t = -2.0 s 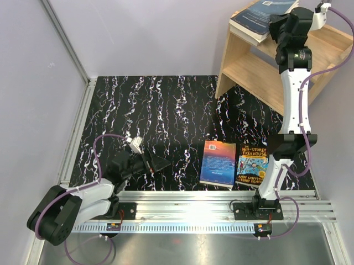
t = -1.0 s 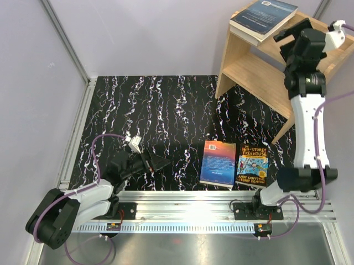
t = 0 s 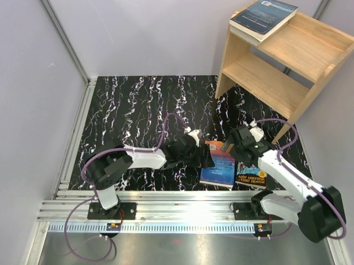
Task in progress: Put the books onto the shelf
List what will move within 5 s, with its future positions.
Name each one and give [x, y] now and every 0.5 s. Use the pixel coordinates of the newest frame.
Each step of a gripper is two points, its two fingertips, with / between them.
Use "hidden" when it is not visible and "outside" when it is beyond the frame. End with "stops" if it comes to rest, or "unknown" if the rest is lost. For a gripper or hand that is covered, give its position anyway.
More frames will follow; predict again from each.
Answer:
blue and orange paperback book: [218, 164] [217, 164] [214, 163] [212, 162] [211, 162] [211, 162] [211, 160] [212, 158] [213, 159] [215, 142] [215, 136]
robot's left gripper: [198, 163]/[213, 164] [199, 163]/[214, 164] [199, 163]/[214, 164] [196, 158]/[211, 159] [196, 159]/[211, 159] [196, 158]/[211, 158] [196, 157]/[211, 157] [199, 158]/[212, 158] [196, 162]/[209, 161] [184, 166]/[197, 167] [188, 155]/[192, 151]
robot's right gripper: [225, 150]/[241, 160] [218, 155]/[234, 165] [218, 150]/[232, 161] [225, 164]/[225, 165] [221, 161]/[225, 164] [220, 162]/[226, 166] [220, 159]/[225, 163] [213, 150]/[217, 153] [216, 155]/[218, 156] [220, 132]/[222, 133] [223, 132]/[224, 133]

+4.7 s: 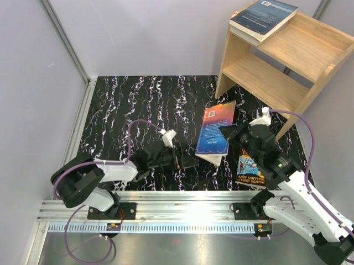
blue and orange paperback book: [216, 132] [215, 138] [212, 144] [207, 146] [203, 148] [201, 146] [196, 138] [200, 128] [199, 100] [198, 102] [199, 111]
robot's left gripper: [188, 162]/[198, 162] [189, 163]/[194, 156] [191, 158]/[195, 152] [196, 156]/[199, 149] [195, 153]/[196, 151] [193, 149]/[193, 148] [190, 143]/[191, 142] [195, 136]/[195, 135] [185, 106]/[185, 106] [183, 110]/[183, 110] [183, 117]/[184, 117]
robot's right gripper: [221, 128]/[223, 129] [221, 133]/[223, 134] [219, 139]/[220, 141] [209, 141]/[210, 142] [208, 143]/[209, 144] [204, 141]/[213, 150] [199, 143]/[204, 152] [201, 141]/[199, 146] [213, 139]/[203, 139] [222, 125]/[204, 123] [209, 127]/[205, 127]

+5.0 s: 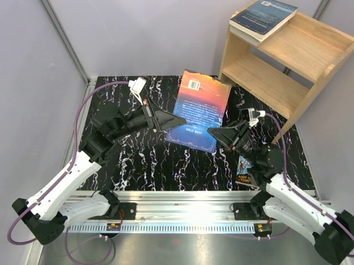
blue and orange paperback book: [199, 111] [218, 126] [241, 123] [262, 106] [268, 96] [269, 88] [259, 82] [250, 89] [256, 93] [261, 94] [265, 95]
wooden shelf: [284, 66] [284, 66] [284, 66] [284, 66] [283, 65] [282, 63] [273, 59] [267, 62] [268, 63] [272, 62] [274, 62]
dark blue book: [264, 17] [264, 17] [264, 17] [264, 17] [262, 16] [261, 15] [252, 10] [248, 10] [250, 11] [252, 12] [253, 13]
book with cream page edges: [260, 25] [260, 25] [260, 25] [260, 25] [259, 24] [257, 22] [249, 17] [246, 17] [247, 18] [249, 19] [250, 19]
robot's left gripper: [184, 118]/[185, 118] [170, 119]/[180, 119] [160, 129]/[175, 129] [191, 120]/[200, 113] [195, 113]/[202, 107] [191, 128]/[198, 122] [188, 133]/[196, 128] [185, 136]/[193, 131] [193, 122]/[202, 117] [216, 96]/[227, 90] [230, 100]/[242, 94]
robot's right gripper: [209, 128]/[205, 128] [217, 134]/[218, 136] [236, 132]/[241, 135] [254, 110]/[257, 114] [265, 102]/[266, 106] [268, 93]/[268, 98] [255, 84]/[256, 90] [248, 92]/[250, 97] [263, 98]/[264, 103] [272, 101]/[272, 112] [277, 102]/[278, 122]

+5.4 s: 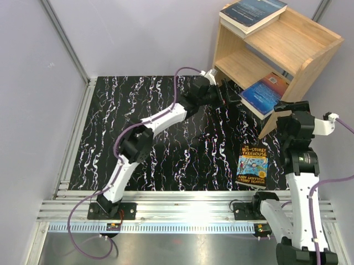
blue and orange paperback book: [265, 95] [267, 94] [268, 93] [269, 93] [273, 90] stops
169-Storey Treehouse book: [252, 166] [252, 166] [252, 166] [252, 166] [252, 166] [252, 166] [252, 166] [247, 165] [235, 163] [225, 161] [222, 159]
robot's left gripper: [227, 103]/[239, 97] [197, 87]/[209, 82] [169, 119]/[182, 115] [159, 116]/[173, 113] [159, 121]/[172, 118] [158, 123]/[172, 119] [169, 132]/[183, 130] [186, 141]/[201, 141] [190, 149]/[204, 148] [205, 156]/[219, 156] [206, 156]/[220, 156]
robot's right gripper: [282, 102]/[287, 122] [250, 111]/[250, 111] [240, 107]/[240, 107] [251, 99]/[251, 99] [259, 100]/[259, 100] [252, 102]/[264, 110] [268, 137]/[283, 153] [261, 156]/[269, 173] [244, 151]/[251, 166] [230, 158]/[236, 170] [230, 157]/[232, 163]

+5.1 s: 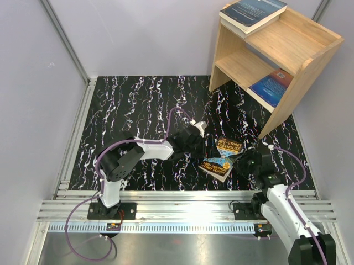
169-Storey Treehouse book: [221, 159] [218, 158] [215, 156] [212, 155] [212, 151] [212, 148] [211, 144] [213, 141] [213, 140] [224, 121] [240, 97]
robot's left gripper: [206, 156]/[220, 156] [205, 156]/[218, 156] [194, 154]/[203, 150] [202, 156]/[204, 153] [203, 155]/[204, 154] [202, 145]/[202, 145] [203, 142]/[203, 141] [203, 141]/[204, 140] [204, 140]/[205, 139] [208, 123]/[211, 122] [226, 96]/[231, 96]
robot's right gripper: [229, 157]/[232, 163] [222, 161]/[223, 162] [222, 159]/[222, 160] [214, 155]/[215, 156] [213, 150]/[220, 160] [216, 158]/[225, 169] [212, 152]/[216, 161] [214, 154]/[215, 157] [215, 156]/[215, 157] [224, 135]/[225, 137] [238, 112]/[240, 113]

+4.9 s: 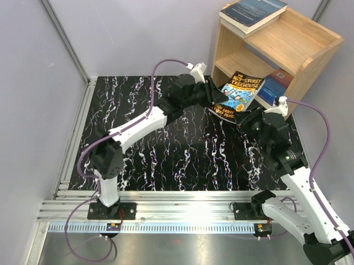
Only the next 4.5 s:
169-Storey Treehouse book: [237, 97] [258, 95] [262, 96] [264, 96] [267, 93] [267, 93] [266, 93] [266, 93] [267, 93] [269, 92]
robot's left gripper: [223, 99]/[228, 98] [244, 89]/[249, 88] [233, 97]/[246, 95] [219, 96]/[226, 95] [234, 99]/[234, 99] [236, 100]/[236, 100] [242, 97]/[242, 97] [243, 94]/[243, 94] [238, 94]/[238, 94] [220, 96]/[220, 96]
robot's right gripper: [235, 113]/[237, 115] [256, 106]/[258, 109] [258, 111]/[259, 114] [262, 109]/[263, 112] [267, 103]/[267, 107] [269, 103]/[269, 106] [274, 97]/[276, 115] [273, 99]/[277, 118] [239, 105]/[239, 105] [235, 102]/[235, 102]

